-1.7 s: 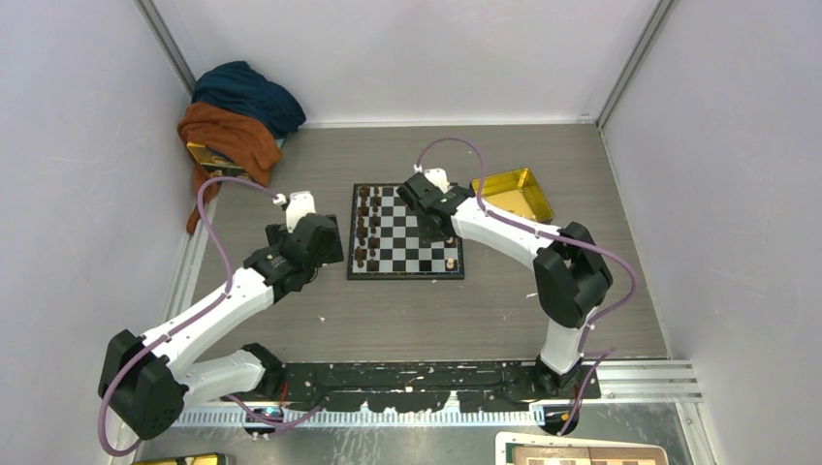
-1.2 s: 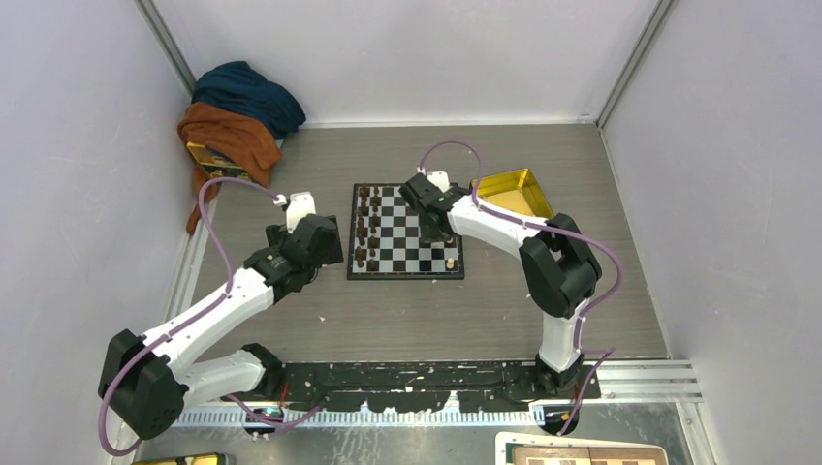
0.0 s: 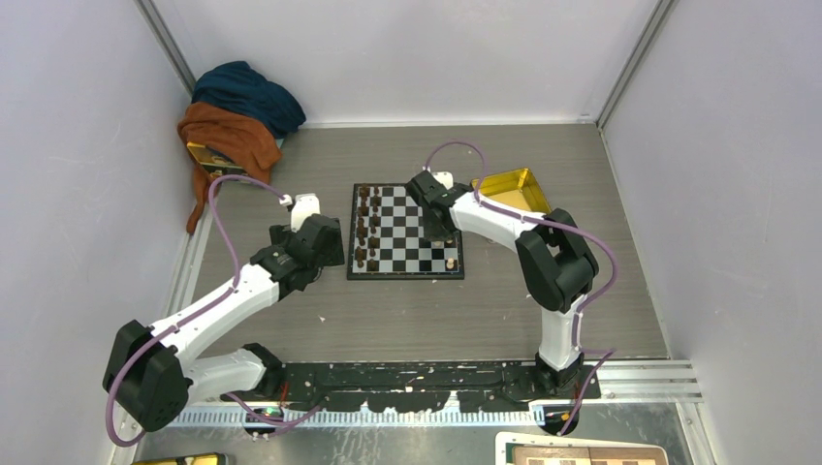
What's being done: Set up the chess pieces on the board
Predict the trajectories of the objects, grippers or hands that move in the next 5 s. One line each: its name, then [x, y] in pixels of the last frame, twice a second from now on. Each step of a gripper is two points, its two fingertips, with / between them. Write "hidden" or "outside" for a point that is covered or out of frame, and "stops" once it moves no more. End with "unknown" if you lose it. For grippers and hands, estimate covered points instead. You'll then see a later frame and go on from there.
light wooden chess piece: hidden hidden hidden [521, 221] [521, 221] [521, 221] [521, 221] hidden hidden hidden [450, 252]
robot's right gripper: [435, 239]/[441, 239] [434, 237]/[441, 236] [442, 208]/[450, 208] [509, 197]/[522, 201] [516, 207]/[528, 212] [516, 212]/[528, 217] [518, 217]/[526, 220] [523, 216]/[524, 216] [513, 190]/[514, 191] [464, 212]/[466, 212] [450, 238]/[452, 238]

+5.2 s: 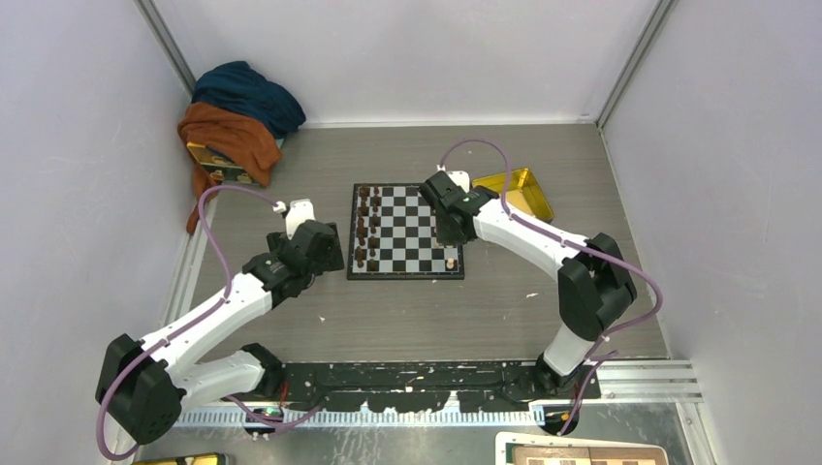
robot's left gripper: [295, 260]/[333, 253] [295, 261]/[333, 255] [296, 263]/[334, 257] [296, 264]/[334, 259] [296, 264]/[335, 259] [296, 264]/[334, 258] [305, 241]/[343, 235] [315, 233]/[351, 229] [318, 236]/[354, 231] stops
robot's right gripper: [449, 242]/[451, 242] [448, 247]/[449, 247] [449, 248]/[451, 248] [449, 249]/[451, 249] [446, 250]/[454, 250] [444, 242]/[452, 242] [468, 196]/[477, 198] [493, 193]/[500, 197] [485, 205]/[492, 207] [483, 210]/[492, 212] [477, 214]/[489, 216]

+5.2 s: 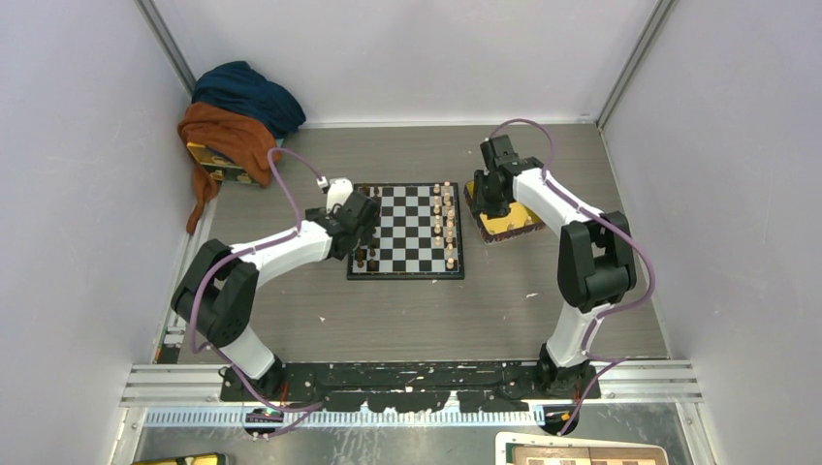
yellow tin box: [507, 207] [510, 209] [516, 205] [526, 194] [529, 179] [529, 163] [528, 173] [526, 185] [526, 192] stops
light wooden pawn: [510, 227] [510, 226] [510, 220] [516, 209] hidden hidden hidden [511, 199] [512, 214] stops
robot's right gripper: [476, 216]/[487, 217] [478, 225]/[481, 225] [481, 211]/[481, 211] [492, 191]/[492, 191] [490, 160]/[490, 160] [488, 163]/[488, 163] [495, 159]/[495, 159] [494, 169]/[494, 169] [500, 173]/[500, 173] [497, 170]/[500, 179] [493, 163]/[501, 178]

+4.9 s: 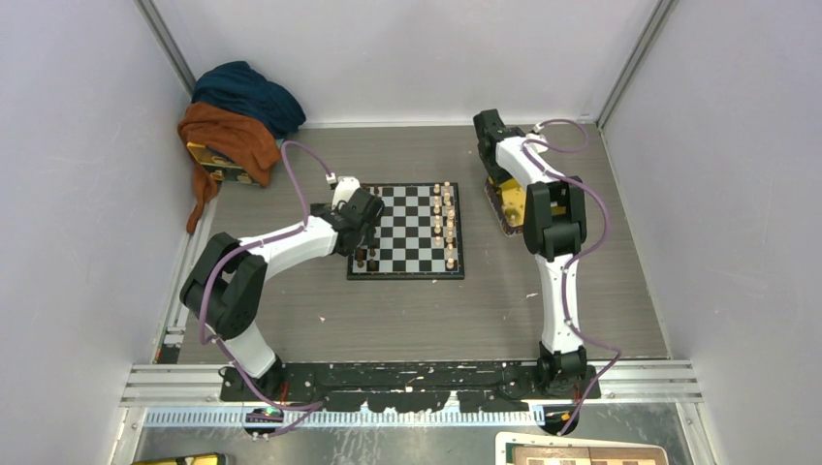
robot's right gripper: [494, 165]/[501, 180] [494, 145]/[504, 161] [504, 182]/[513, 194] [503, 192]/[512, 204] [505, 196]/[513, 207] [506, 200]/[513, 210] [507, 202]/[510, 207] [508, 199]/[510, 202] [509, 177]/[512, 179] [466, 193]/[470, 195] [441, 242]/[445, 242]

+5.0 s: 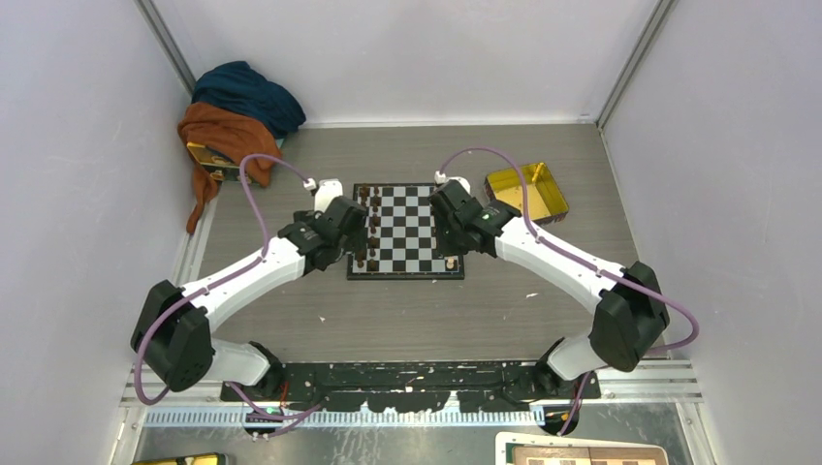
robot's right gripper: [440, 249]/[444, 249] [433, 253]/[436, 253] [431, 248]/[435, 247] [435, 251]/[439, 250] [434, 250]/[438, 250] [435, 251]/[439, 251] [436, 251]/[440, 251] [434, 252]/[443, 251] [430, 225]/[438, 224] [493, 180]/[501, 183] [513, 198]/[520, 202]

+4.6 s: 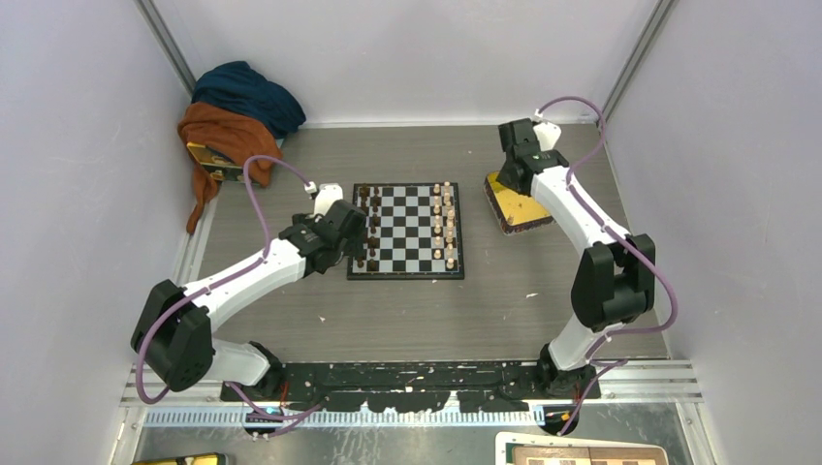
robot's left gripper: [311, 246]/[350, 242] [310, 246]/[349, 243] [311, 247]/[349, 244] [311, 245]/[349, 242] [309, 243]/[348, 241] [306, 241]/[345, 238] [304, 239]/[343, 235] [301, 239]/[341, 234] [295, 239]/[335, 233] [281, 240]/[320, 231] [286, 241]/[324, 233]
robot's right gripper: [508, 181]/[516, 185] [513, 202]/[520, 206] [509, 209]/[515, 214] [509, 212]/[515, 216] [510, 217]/[513, 218] [511, 216]/[514, 218] [501, 189]/[504, 190] [458, 208]/[461, 208] [435, 239]/[439, 239] [434, 249]/[437, 249] [435, 258]/[439, 257]

